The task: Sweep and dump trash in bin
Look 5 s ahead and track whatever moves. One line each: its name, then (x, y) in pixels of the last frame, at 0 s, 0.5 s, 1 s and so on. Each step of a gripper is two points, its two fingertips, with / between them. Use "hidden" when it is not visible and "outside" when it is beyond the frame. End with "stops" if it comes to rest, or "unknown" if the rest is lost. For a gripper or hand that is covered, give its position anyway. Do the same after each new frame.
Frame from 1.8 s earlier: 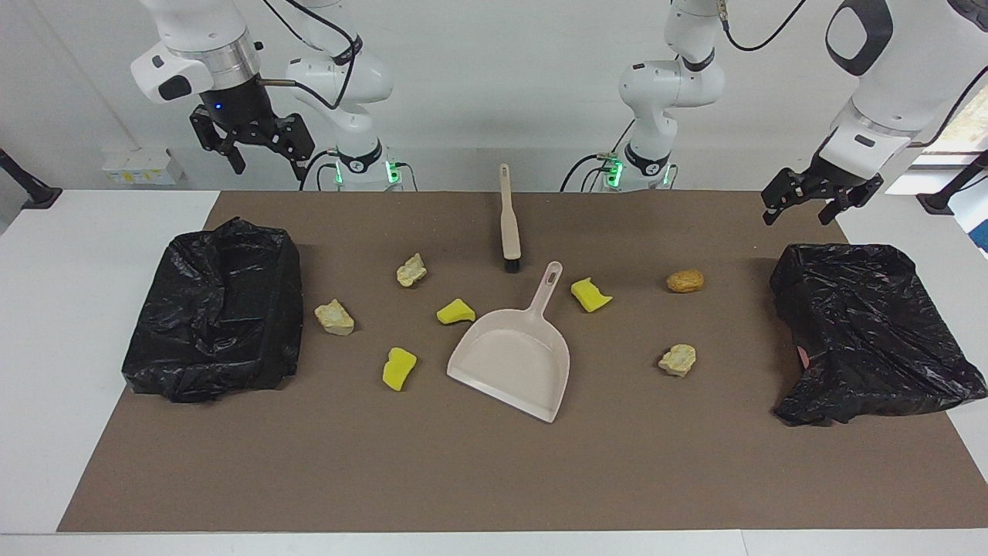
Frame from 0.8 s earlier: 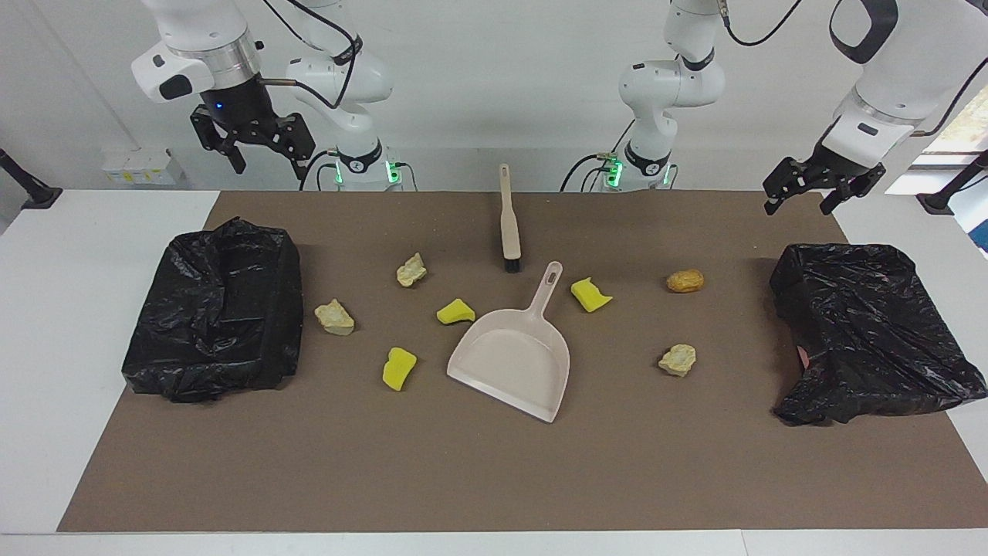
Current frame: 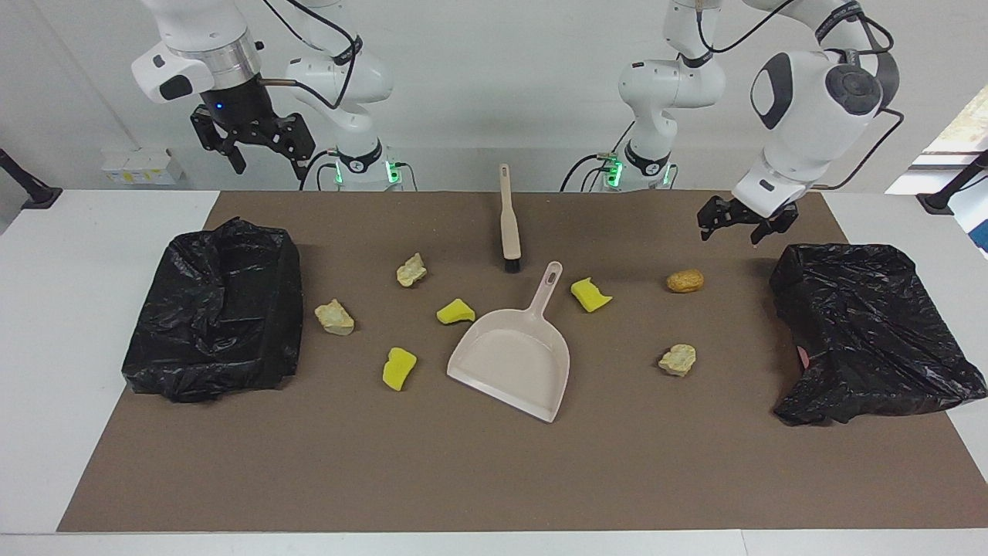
beige dustpan: (513, 354) (513, 354) (513, 354) (513, 354) (513, 354) (513, 354) (513, 354) (510, 352) (530, 340) (539, 337) (527, 328)
beige hand brush: (509, 224) (509, 224) (509, 224) hidden hidden (509, 224) hidden (560, 224) (605, 232) (656, 242) (684, 239)
robot's left gripper: (705, 237)/(751, 240) (620, 226)/(663, 238) (548, 198)/(588, 208) (498, 190)/(534, 196) (487, 192)/(521, 198) (497, 199)/(509, 200) (513, 194)/(523, 195) (548, 191)/(558, 190) (586, 199)/(597, 197) (635, 209)/(645, 206) (659, 209)/(668, 205)
robot's right gripper: (244, 170)/(300, 176) (252, 179)/(307, 186) (342, 233)/(394, 242) (445, 280)/(492, 294) (509, 299)/(551, 316) (522, 295)/(562, 312) (514, 286)/(553, 301) (528, 292)/(545, 298) (524, 280)/(539, 281) (491, 279)/(504, 273) (462, 300)/(469, 288)

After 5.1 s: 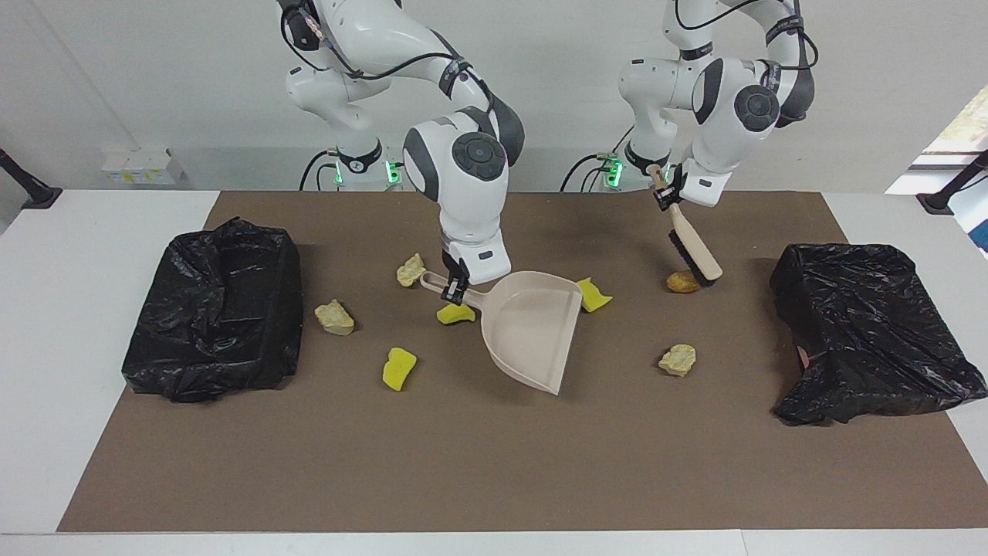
beige hand brush: (689, 238) (683, 253) (649, 268) (655, 263) (663, 252) (640, 259) (585, 270) (553, 272) (595, 282) (674, 303) (685, 320)
notched yellow sponge piece: (590, 295) (590, 295) (590, 295) (590, 295) (590, 295) (590, 295) (556, 306) (518, 318) (508, 322) stops
brown bread roll: (685, 281) (684, 285) (660, 276) (641, 272) (638, 271) (620, 275) (570, 283) (518, 296) (499, 305) stops
pale ridged pastry piece: (676, 360) (676, 360) (676, 360) (676, 360) (676, 360) (676, 360) (676, 360) (676, 360) (676, 360) (676, 360) (656, 355)
robot's left gripper: (663, 208)/(672, 204) (659, 225)/(668, 221) (618, 250)/(627, 246) (624, 239)/(633, 234) (636, 220)/(645, 216) (616, 229)/(626, 226) (572, 251)/(582, 249) (527, 237)/(537, 238) (576, 244)/(587, 243) (663, 265)/(674, 263) (694, 294)/(706, 295)
robot's right gripper: (456, 303)/(461, 291) (447, 318)/(447, 305) (442, 322)/(441, 309) (450, 323)/(448, 311) (455, 319)/(453, 306) stops

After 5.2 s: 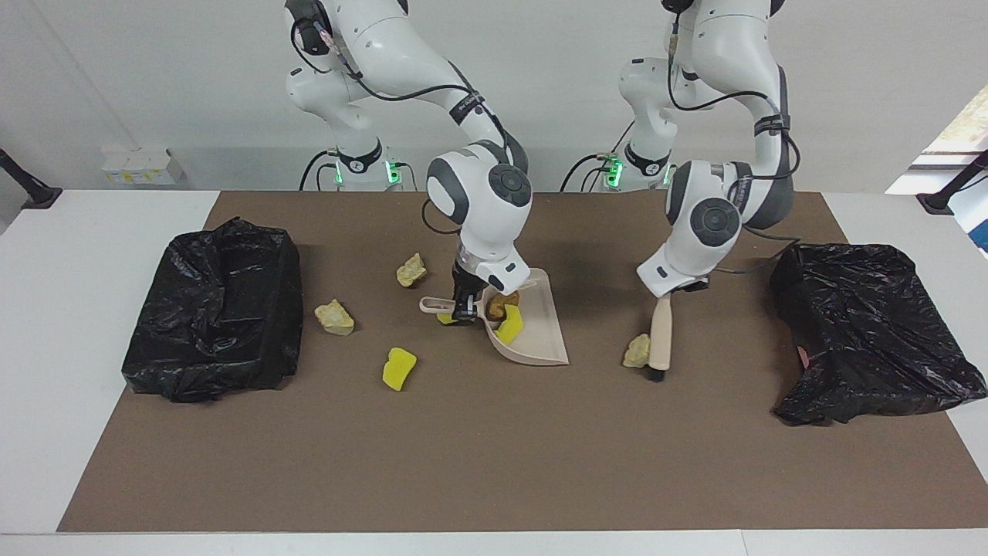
beige dustpan: (517, 317) (517, 317) (518, 324) (495, 336) (412, 343) (308, 333) (218, 307) (170, 290) (164, 288) (155, 264) (168, 247)
beige hand brush: (661, 326) (547, 285) (563, 284) (564, 264) (543, 243) (532, 237) stops
notched yellow sponge piece: (509, 323) (509, 324) (508, 331) (482, 344) (398, 352) (292, 342) (200, 316) (155, 300) (170, 300) (210, 305) (235, 310)
brown bread roll: (502, 306) (499, 303) (500, 308) (479, 315) (399, 319) (299, 307) (212, 281) (163, 265) (182, 265) (215, 260) hidden
pale ridged pastry piece: (638, 351) (523, 305) (524, 313) (504, 325) (425, 330) (327, 320) (240, 295) (193, 280) (207, 282) (222, 285) hidden
robot's left gripper: (661, 289)/(673, 291) (558, 254)/(568, 258) (571, 252)/(581, 256) (555, 230)/(565, 230) (531, 212)/(541, 212) (520, 213)/(530, 212) (519, 217)/(551, 212) (581, 238)/(615, 226) (657, 246)/(698, 240) (748, 250)/(795, 251) (761, 225)/(809, 226)
robot's right gripper: (456, 318)/(456, 306) (456, 318)/(456, 306) (458, 322)/(458, 310) (429, 331)/(431, 318) (342, 341)/(346, 327) (228, 332)/(234, 318) (119, 296)/(127, 283) (71, 285)/(78, 271) (81, 280)/(84, 266) (62, 238)/(66, 223) (49, 206)/(53, 191)

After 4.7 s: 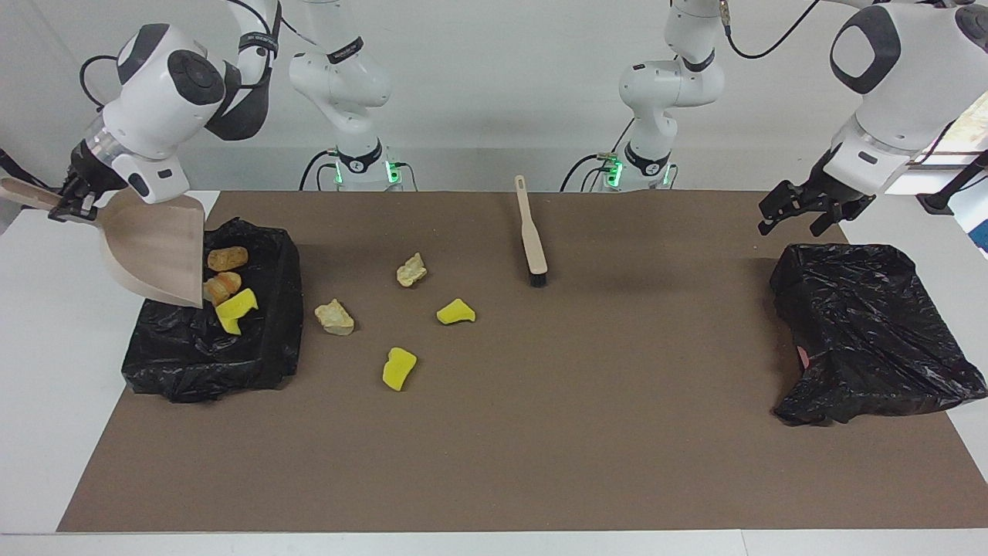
beige dustpan: (147, 246) (188, 249) (268, 269) (350, 318) (422, 357) (491, 380) (541, 391) (552, 393) stops
robot's left gripper: (765, 231)/(813, 232) (756, 225)/(804, 227) (746, 225)/(796, 228) (744, 226)/(795, 228) (745, 226)/(796, 228) (748, 226)/(799, 227) (749, 226)/(800, 227) (749, 226)/(800, 227) (749, 226)/(800, 227) (752, 226)/(802, 227) (737, 231)/(788, 233)
robot's right gripper: (55, 216)/(59, 201) (78, 213)/(82, 198) (193, 231)/(201, 219) (281, 255)/(296, 247) (381, 290)/(399, 287) (480, 309)/(496, 308) (524, 321)/(540, 321) (534, 328)/(549, 327) (530, 325)/(559, 324) (520, 278)/(565, 276) (513, 207)/(554, 202)

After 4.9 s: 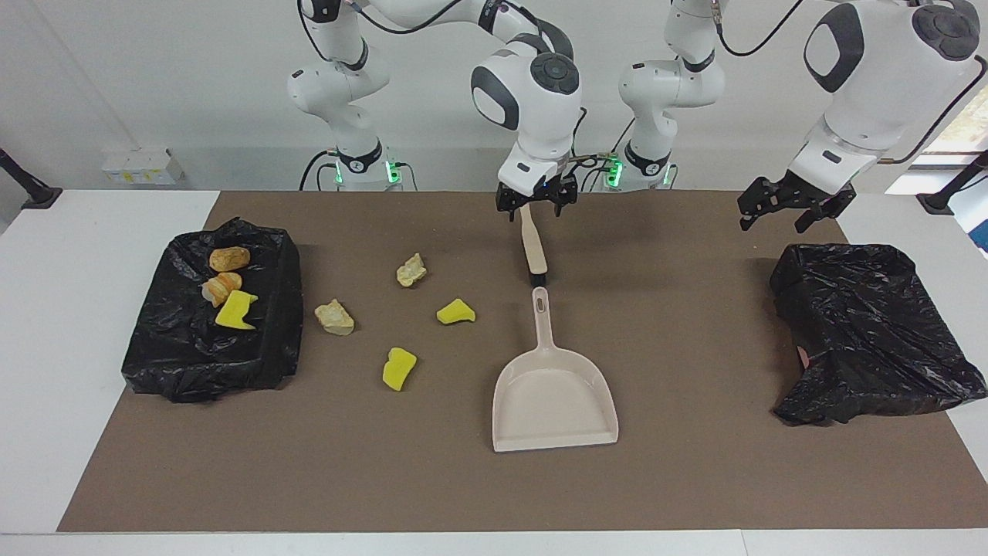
beige dustpan: (553, 395) (553, 395) (553, 395) (553, 395) (552, 396) (551, 397) (556, 389) (561, 367) (558, 337) (542, 308) (523, 297)
beige hand brush: (531, 236) (531, 236) (531, 236) (527, 234) (493, 231) (429, 227) (358, 258) (316, 281) (317, 296) (358, 310) (419, 316)
pale angular chunk: (333, 318) (333, 318) (333, 318) (333, 318) (333, 318) (333, 318) (333, 318) (333, 318) (343, 320) (383, 327) (443, 331)
oblong yellow sponge piece: (398, 368) (398, 368) (398, 368) (398, 368) (398, 368) (398, 368) (398, 368) (398, 368) (398, 368) (407, 369) (439, 366)
robot's left gripper: (746, 227)/(797, 229) (685, 252)/(736, 257) (595, 269)/(643, 272) (537, 305)/(581, 306) (525, 321)/(565, 322) (538, 325)/(552, 325) (568, 315)/(582, 320) (604, 303)/(616, 312) (625, 291)/(633, 303) (602, 275)/(606, 286) (582, 270)/(585, 281)
robot's right gripper: (513, 217)/(555, 213) (516, 204)/(554, 201) (508, 202)/(542, 200) (518, 201)/(530, 201) (506, 193)/(515, 194) (436, 183)/(446, 185) (362, 214)/(373, 217) (322, 237)/(334, 240) (310, 247)/(322, 249) (368, 265)/(379, 266) (413, 266)/(424, 266)

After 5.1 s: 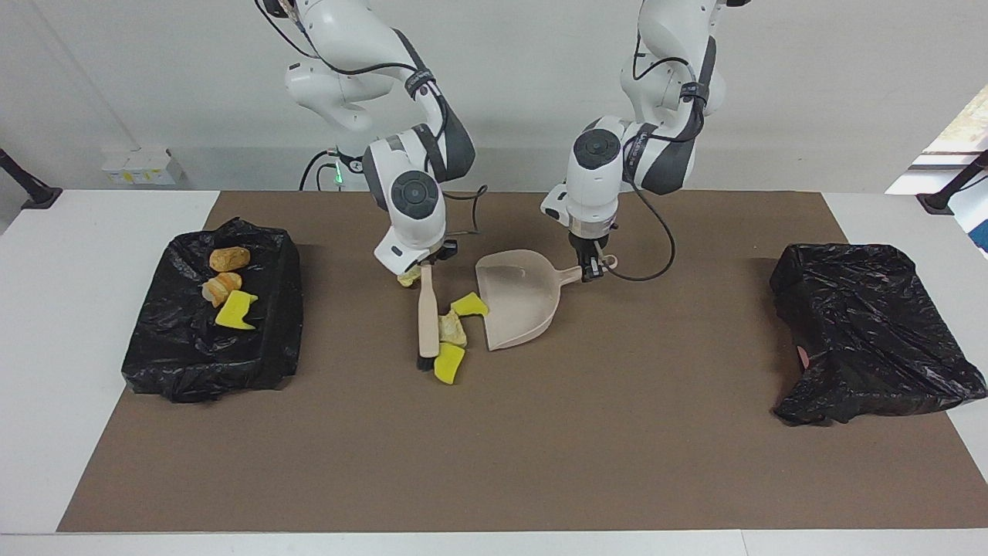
beige hand brush: (428, 314) (470, 277) (450, 288) (455, 285) (465, 279) (426, 266) (387, 256) (395, 253) (430, 259) (474, 258) (489, 250)
pale angular chunk: (451, 329) (499, 297) (500, 298) (503, 294) (507, 290) (508, 286) (508, 284) (503, 280) (496, 276) (512, 280) (522, 287)
pale lumpy chunk: (411, 270) (411, 270) (411, 270) (411, 270) (411, 270) (411, 270) (411, 270) (423, 270) (452, 270) (494, 268) (508, 264)
yellow sponge wedge: (469, 306) (510, 271) (512, 272) (513, 272) (514, 272) (518, 269) (520, 267) (515, 263) (508, 260) (520, 264) (525, 267)
oblong yellow sponge piece: (448, 363) (470, 340) (471, 340) (484, 329) (500, 316) (456, 304) (416, 295) (418, 297) (452, 300) (502, 315) (519, 312)
robot's right gripper: (420, 262)/(431, 261) (447, 234)/(457, 231) (430, 240)/(441, 237) (412, 273)/(423, 270) (442, 239)/(452, 235) (412, 214)/(424, 211) (377, 208)/(388, 207) (374, 207)/(385, 207) (419, 217)/(430, 215) (467, 214)/(477, 212) (463, 203)/(473, 201)

